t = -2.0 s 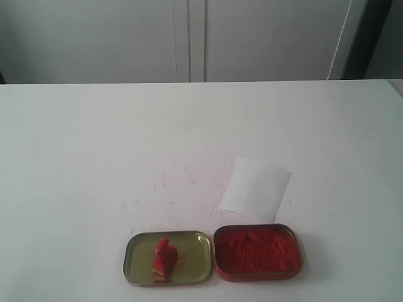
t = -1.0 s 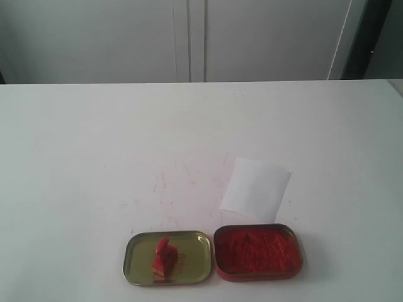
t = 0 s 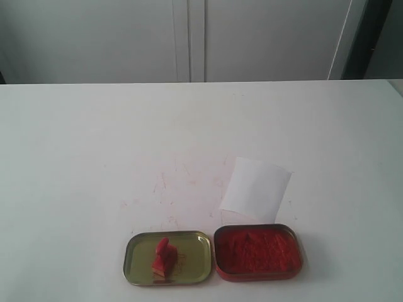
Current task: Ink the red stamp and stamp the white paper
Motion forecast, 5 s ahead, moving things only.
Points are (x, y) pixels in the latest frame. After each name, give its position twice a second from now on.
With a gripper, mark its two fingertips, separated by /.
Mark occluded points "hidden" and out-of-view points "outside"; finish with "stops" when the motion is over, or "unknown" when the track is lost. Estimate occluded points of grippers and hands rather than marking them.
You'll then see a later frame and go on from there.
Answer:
robot's right gripper: outside outside outside outside (391, 144)/(391, 144) (338, 161)/(338, 161) (290, 172)/(290, 172) (234, 180)/(234, 180) (195, 192)/(196, 192) (168, 213)/(168, 213) (166, 235)/(160, 230)

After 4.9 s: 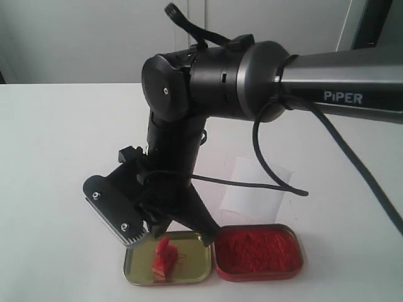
red stamp: (164, 259) (164, 259) (164, 259) (164, 259) (164, 259) (164, 259) (158, 248) (166, 235) (200, 213) (239, 194) (271, 191)
robot's right gripper: (157, 233)/(155, 231) (169, 243)/(151, 227) (170, 255)/(151, 240) (171, 257)/(152, 242) (172, 262)/(153, 247) (165, 257)/(160, 251) (161, 248)/(158, 241) (163, 236)/(163, 228) (200, 210)/(203, 204) (234, 193)/(238, 188) (265, 192)/(271, 188)

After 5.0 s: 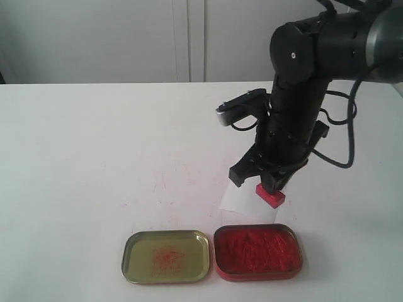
red stamp: (271, 191) (266, 214) (261, 236) (266, 242) (269, 246) (270, 244) (273, 239) (275, 235) stops
red ink pad tin: (258, 252) (258, 252) (258, 252) (258, 252) (258, 252) (258, 250) (259, 245) (259, 242) stops
robot's right gripper: (265, 192)/(271, 188) (278, 214)/(285, 211) (261, 235)/(269, 233) (269, 240)/(277, 238) (270, 251)/(277, 249) (268, 244)/(275, 242) (270, 228)/(277, 226) stops

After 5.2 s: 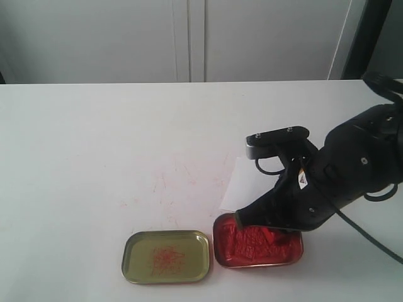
red stamp: (273, 232) (272, 229) (273, 231) (276, 235) (275, 233) (266, 204) (263, 178) (263, 161) (259, 167) (257, 175) (257, 177)
red ink pad tin: (258, 240) (256, 236) (256, 239) (254, 247) stops
robot's right gripper: (271, 227)/(278, 226) (272, 223)/(279, 221) (274, 227)/(281, 225) (272, 230)/(279, 228) (273, 228)/(280, 226) (266, 204)/(273, 202) (250, 171)/(256, 169) (262, 161)/(268, 159) (256, 168)/(262, 166) (254, 175)/(260, 173) (249, 175)/(255, 173)

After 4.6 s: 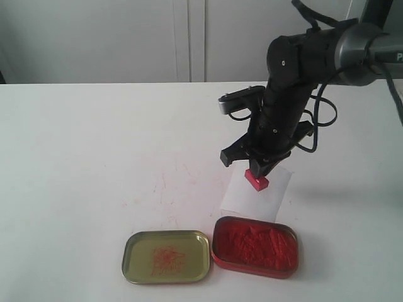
robot's right gripper: (254, 176)/(259, 174) (251, 179)/(256, 177) (252, 172)/(258, 170) (254, 180)/(260, 178) (252, 184)/(257, 182) (252, 192)/(258, 190) (252, 192)/(258, 190) (252, 192)/(258, 190) (253, 192)/(258, 190) (250, 182)/(255, 180) (249, 177)/(255, 175)

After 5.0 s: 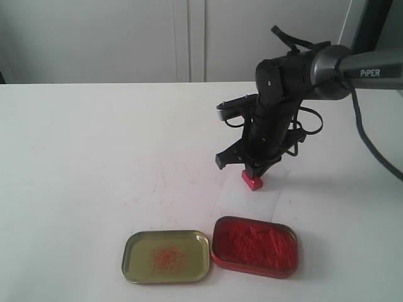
red stamp: (253, 177) (253, 171) (254, 165) (256, 175) (259, 180) (256, 180) (244, 178) (201, 173) (165, 181) (166, 184) (168, 186)
white paper: (253, 188) (254, 184) (254, 180) (257, 188) (258, 192) stops
robot's right gripper: (249, 177)/(255, 175) (250, 169)/(256, 167) (251, 165)/(257, 163) (253, 176)/(258, 174) (255, 183)/(261, 181) (260, 170)/(266, 168) (241, 179)/(247, 178) (197, 165)/(203, 166) (162, 181)/(167, 183) (159, 186)/(164, 189) (164, 185)/(169, 187)

